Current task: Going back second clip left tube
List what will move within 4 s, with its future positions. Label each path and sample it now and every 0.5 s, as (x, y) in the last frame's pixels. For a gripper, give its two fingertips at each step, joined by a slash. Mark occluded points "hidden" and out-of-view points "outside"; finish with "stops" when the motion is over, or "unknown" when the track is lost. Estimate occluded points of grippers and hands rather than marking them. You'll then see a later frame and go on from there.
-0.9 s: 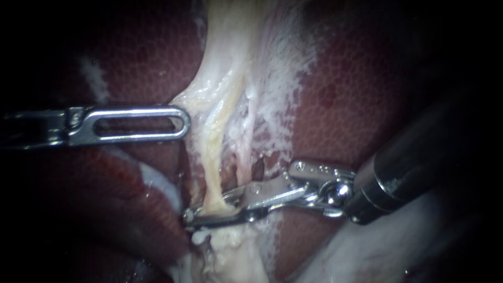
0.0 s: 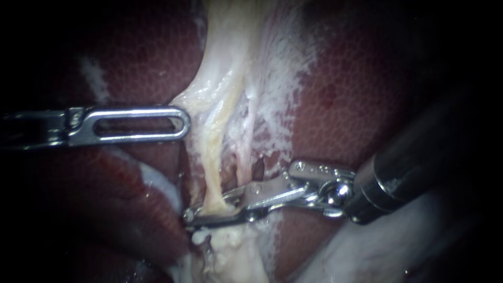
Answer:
white surgical clip: (214, 215) (214, 211) (214, 206) (215, 204) (214, 205) (215, 206) (220, 206) (224, 207) (227, 207)
white surgical clip: (215, 230) (216, 226) (216, 222) (216, 220) (216, 221) (218, 221) (222, 221) (226, 221) (228, 221)
yellowish tissue tube: (212, 160) (213, 158) (213, 156) (214, 155) (214, 156) (217, 157) (224, 158) (231, 160) (235, 160)
left gripper: (189, 123)/(189, 125) (189, 122)/(188, 125) (188, 122)/(187, 124) (186, 122)/(186, 124) (186, 122)/(185, 125) (190, 124)/(189, 127) (201, 128)/(200, 130) (211, 132)/(210, 134) (218, 134)/(217, 137)
right gripper: (185, 215)/(187, 226) (189, 204)/(196, 231) (193, 194)/(205, 236) (212, 182)/(226, 232) (273, 149)/(285, 203) (309, 129)/(321, 186) stops

